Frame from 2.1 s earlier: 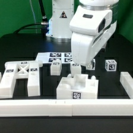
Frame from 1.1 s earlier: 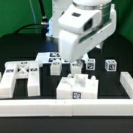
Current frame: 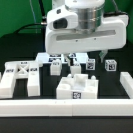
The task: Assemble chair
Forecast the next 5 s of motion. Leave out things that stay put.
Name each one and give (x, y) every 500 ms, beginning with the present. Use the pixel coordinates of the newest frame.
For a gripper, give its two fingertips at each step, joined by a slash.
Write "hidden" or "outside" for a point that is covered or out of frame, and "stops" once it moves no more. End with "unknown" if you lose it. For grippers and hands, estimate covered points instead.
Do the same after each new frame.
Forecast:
white chair seat: (77, 88) (77, 88) (77, 88) (77, 88) (78, 88) (78, 89) (79, 89) (83, 89) (97, 91) (103, 91) (107, 91)
gripper: (73, 65)/(97, 62) (76, 68)/(100, 68) (75, 72)/(101, 71) (76, 79)/(102, 78) (83, 88)/(107, 87) (91, 88)/(99, 87) (94, 87)/(95, 87) (97, 87)/(98, 87) (110, 90)/(112, 90) (118, 90)/(119, 90) (121, 90)/(122, 90)

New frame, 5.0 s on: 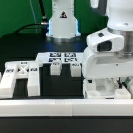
gripper: (121, 90)/(122, 90) (113, 75)/(125, 74) (85, 65)/(108, 63) (79, 65)/(102, 64) (70, 65)/(91, 64) (64, 64)/(85, 62) (63, 62)/(84, 61) (65, 67)/(85, 65) (65, 72)/(85, 70) (71, 72)/(80, 71) (72, 69)/(81, 68)

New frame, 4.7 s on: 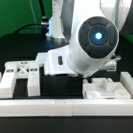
white chair leg: hidden hidden (79, 56) (79, 56) (80, 56) (84, 59) (92, 61) (105, 62) (111, 62) (115, 65) (121, 71)
gripper: (71, 72)/(80, 71) (73, 61)/(82, 60) (73, 59)/(83, 58) (75, 52)/(86, 51) (74, 55)/(85, 54) (78, 54)/(90, 54) (83, 55)/(95, 55) (99, 55)/(111, 54) (107, 56)/(119, 55) (110, 59)/(123, 58) (119, 66)/(131, 65)

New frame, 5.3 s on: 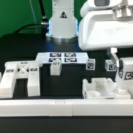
white chair seat: (106, 91) (106, 91) (107, 92) (107, 92) (107, 92) (107, 92) (107, 92) (107, 92) (107, 92) (108, 92) (110, 91)
white chair leg: (126, 75) (126, 79) (125, 79) (125, 80) (125, 80) (125, 80) (125, 80) (125, 80) (125, 80) (125, 80) (127, 80)
gripper: (122, 68)/outside (122, 72)/outside (122, 74)/outside (119, 74)/outside (113, 71)/outside (114, 63)/outside (110, 66)/outside (111, 70)/outside (119, 70)/(130, 69) (119, 70)/(131, 69) (121, 69)/outside

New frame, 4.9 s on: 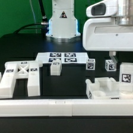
gripper: (121, 69)/outside (122, 69)/outside (117, 68)/outside (117, 69)/outside (117, 71)/outside (118, 71)/outside (123, 71)/outside (122, 70)/outside (122, 69)/outside (115, 69)/outside (116, 71)/outside

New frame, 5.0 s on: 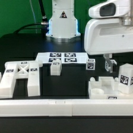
gripper: (116, 71)/outside (117, 72)/outside (124, 71)/outside (122, 71)/outside (124, 70)/outside (127, 69)/outside (119, 69)/outside (118, 70)/outside (117, 71)/outside (117, 72)/outside (122, 71)/outside

